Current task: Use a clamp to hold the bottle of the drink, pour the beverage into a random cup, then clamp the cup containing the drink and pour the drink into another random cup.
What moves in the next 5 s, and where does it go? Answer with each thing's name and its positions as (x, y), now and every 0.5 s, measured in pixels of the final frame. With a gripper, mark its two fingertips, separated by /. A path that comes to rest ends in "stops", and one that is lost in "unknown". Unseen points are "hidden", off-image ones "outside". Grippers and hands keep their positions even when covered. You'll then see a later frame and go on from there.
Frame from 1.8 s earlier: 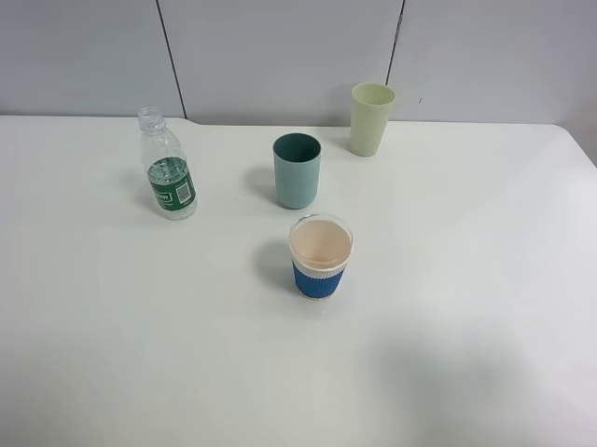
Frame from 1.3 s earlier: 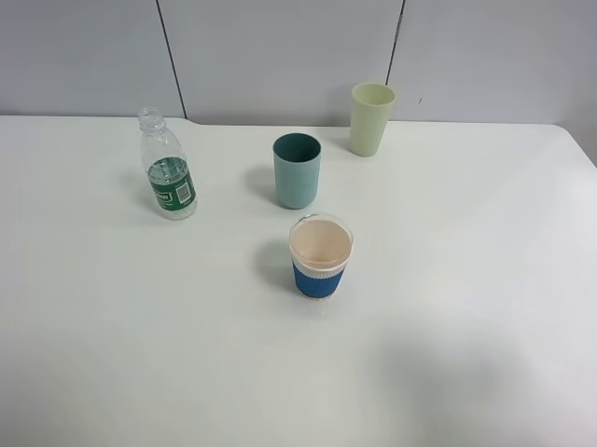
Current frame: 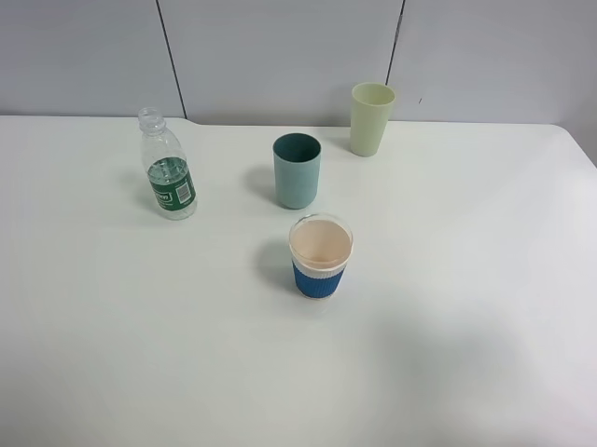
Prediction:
black robot gripper: outside outside (523, 159)/(524, 152) (484, 158)/(485, 151) (430, 166)/(446, 148) (381, 182)/(421, 144) (359, 191)/(399, 152) (338, 194)/(373, 156) (314, 194)/(345, 156) (293, 194)/(320, 156) (278, 194)/(304, 156)

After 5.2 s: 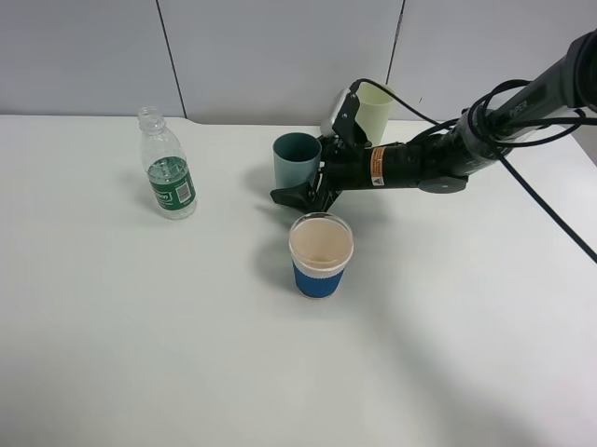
teal cup: (297, 170) (297, 170) (297, 165) (308, 116) (339, 55) (374, 43) (407, 45) (441, 47) (444, 49) (439, 48) (426, 46)
black robot gripper: (271, 194)/(296, 156) (275, 190)/(293, 161) (274, 186)/(293, 157) (282, 134)/(300, 110) (308, 71)/(328, 53) (338, 60)/(362, 44) (367, 64)/(396, 51) (397, 68)/(430, 57) (399, 70)/(435, 60) (395, 72)/(431, 61) (384, 75)/(418, 62)

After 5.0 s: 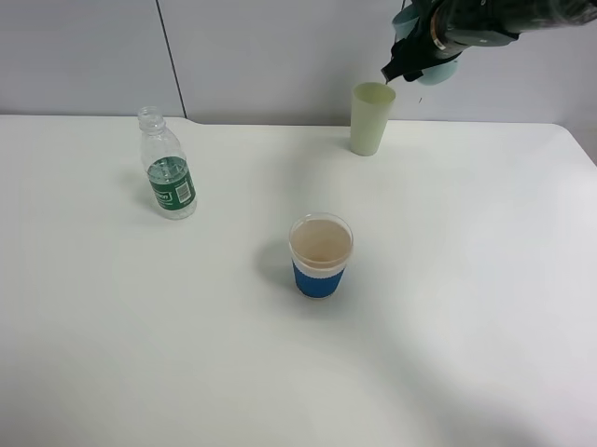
teal cup: (425, 46) (430, 49) (434, 50) (435, 44) (437, 40) (439, 38) (443, 36) (445, 35) (446, 34) (447, 29) (444, 27)
black robot gripper: (383, 75)/(418, 61) (392, 85)/(423, 65) (400, 93)/(427, 67) (405, 91)/(429, 63) (410, 89)/(432, 60) (414, 88)/(434, 58) (420, 88)/(438, 56) (424, 89)/(441, 56) (427, 89)/(442, 55) stops

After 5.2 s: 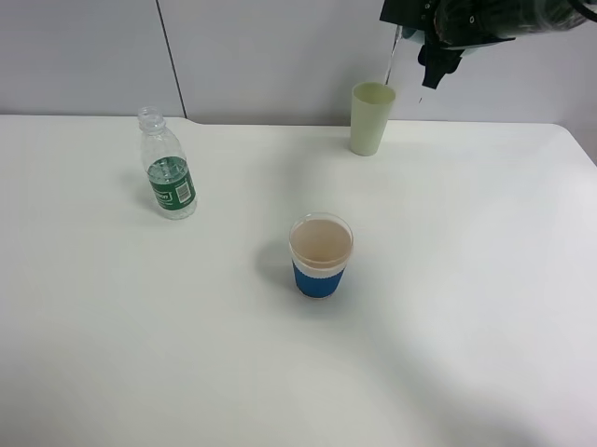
teal cup: (442, 27) (442, 21) (442, 14) (442, 14) (446, 13) (448, 14) (440, 25) (432, 36) (428, 41) stops
black robot gripper: (428, 87)/(439, 51) (433, 81)/(440, 46) (436, 77)/(442, 40) (437, 76)/(442, 40) (443, 76)/(447, 39) (446, 77)/(449, 40) (437, 87)/(440, 50) (427, 97)/(432, 59) (424, 103)/(428, 65) (438, 101)/(434, 63) (445, 100)/(437, 63)

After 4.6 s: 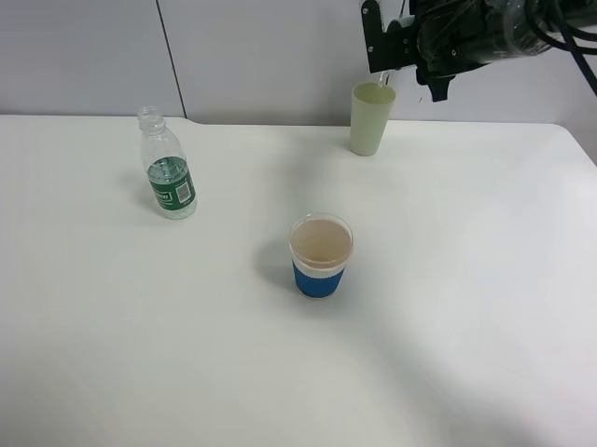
teal cup: (429, 40) (429, 40) (429, 40) (428, 41) (435, 19) hidden hidden hidden (327, 87) (375, 124) (372, 149)
black robot gripper: (439, 101)/(435, 63) (446, 100)/(437, 62) (449, 99)/(439, 61) (441, 101)/(435, 63) (388, 44)/(421, 32) outside outside outside (292, 108)/(337, 88) (340, 142)/(381, 122) (339, 165)/(378, 143)

